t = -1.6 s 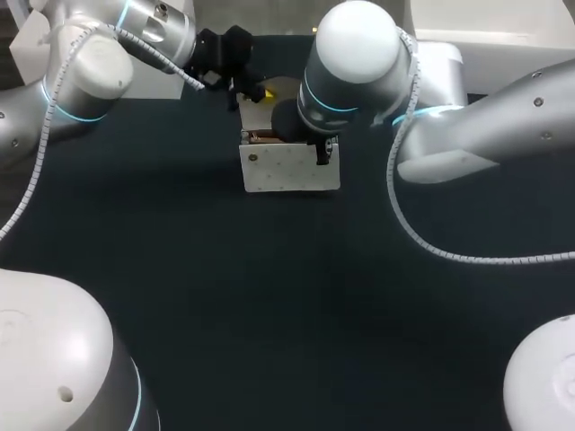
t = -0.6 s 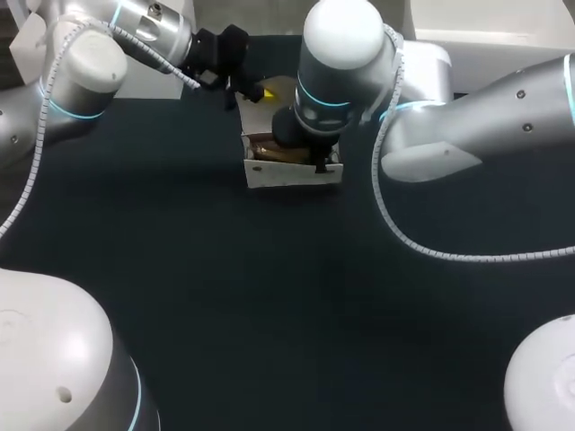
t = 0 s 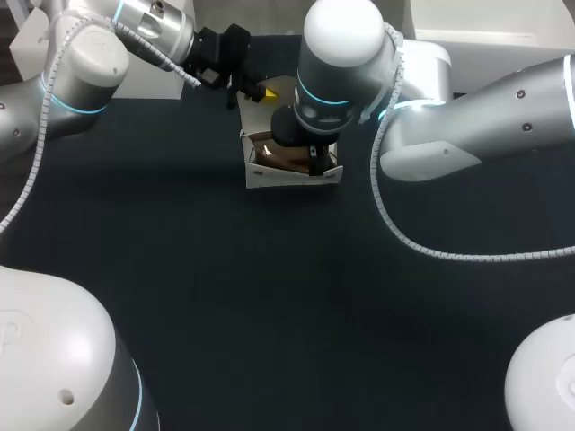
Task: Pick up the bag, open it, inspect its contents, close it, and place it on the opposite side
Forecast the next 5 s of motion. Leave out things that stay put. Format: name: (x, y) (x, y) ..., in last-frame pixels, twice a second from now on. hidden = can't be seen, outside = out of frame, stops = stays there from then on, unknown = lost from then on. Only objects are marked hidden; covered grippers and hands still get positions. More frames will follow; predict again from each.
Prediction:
white handbag: (289, 141) (289, 143) (289, 145) (291, 144) (293, 144) (293, 146) (293, 148) (295, 151) (294, 154) (293, 157) (293, 160)
robot's left gripper: (272, 92) (271, 92) (272, 91) (276, 94) (281, 99) (281, 104) (281, 106) (284, 112) (283, 116) (284, 119) (286, 122)
robot's right gripper: (312, 147) (312, 147) (313, 131) (320, 117) (318, 141) (318, 166) (318, 167) (315, 188) (319, 182) stops

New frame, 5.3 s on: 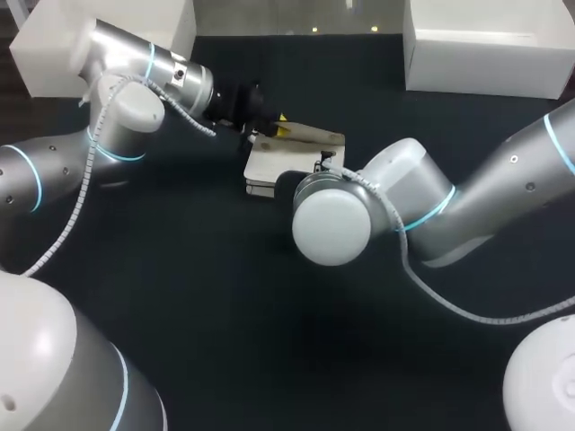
robot's left gripper: (285, 127) (283, 143) (281, 135) (281, 135) (278, 148) (279, 157) (278, 157) (280, 154) (279, 158) (273, 159) (279, 153)

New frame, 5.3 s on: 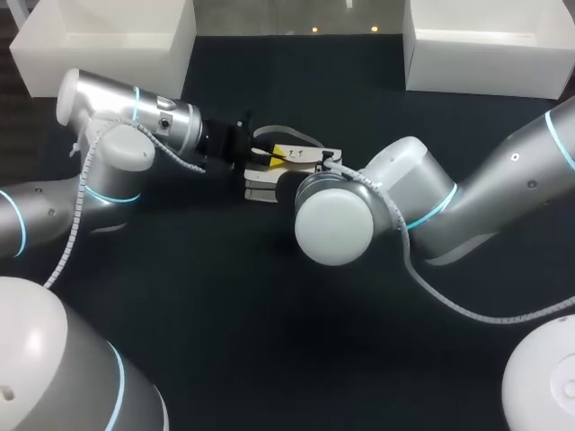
robot's left gripper: (279, 156) (279, 155) (276, 143) (256, 141) (240, 145) (235, 145) (243, 138) (237, 123) stops
robot's right gripper: (320, 182) (319, 182) (318, 183) (320, 167) (329, 158) (335, 147) (339, 141) (360, 121) (361, 134) stops

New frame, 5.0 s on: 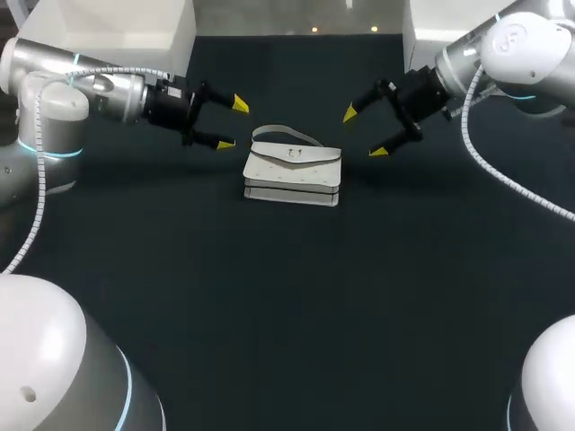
robot's left gripper: (235, 124) (240, 130) (246, 134) (251, 139) (256, 144) (256, 149) (254, 150) (254, 154) (251, 149) (246, 157) (245, 167)
robot's right gripper: (363, 135) (360, 145) (350, 150) (347, 155) (340, 157) (337, 162) (337, 161) (336, 168) (340, 164) (356, 163) (367, 160)

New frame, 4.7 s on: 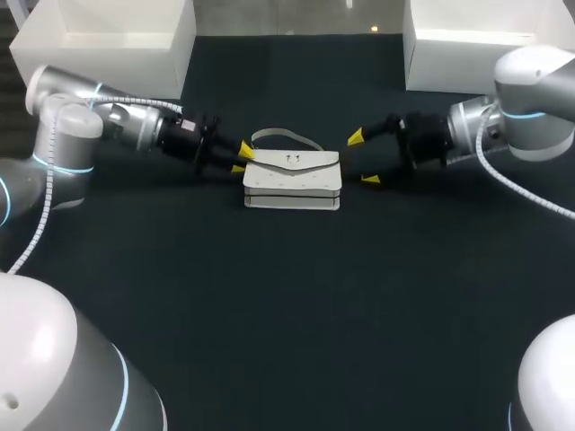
white handbag: (292, 175) (287, 174) (281, 174) (269, 172) (248, 169) (217, 163) (185, 156) (158, 148) (133, 141) (111, 136) (100, 130)
robot's left gripper: (246, 159) (246, 169) (244, 167) (213, 164) (210, 159) (173, 150) (141, 145) (114, 141) (84, 134) (66, 130) (49, 126)
robot's right gripper: (361, 161) (370, 160) (378, 159) (398, 153) (399, 153) (429, 133) (448, 123) (455, 119) stops

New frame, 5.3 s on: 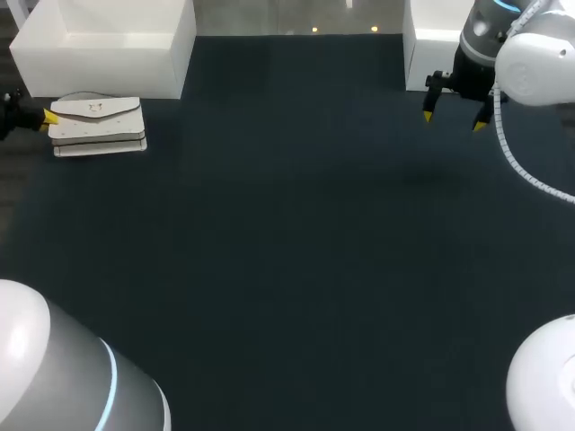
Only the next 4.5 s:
robot's left gripper: (51, 121) (56, 123) (52, 129) (55, 135) (54, 130) (49, 122) (50, 121) (50, 127) (59, 135) (77, 122)

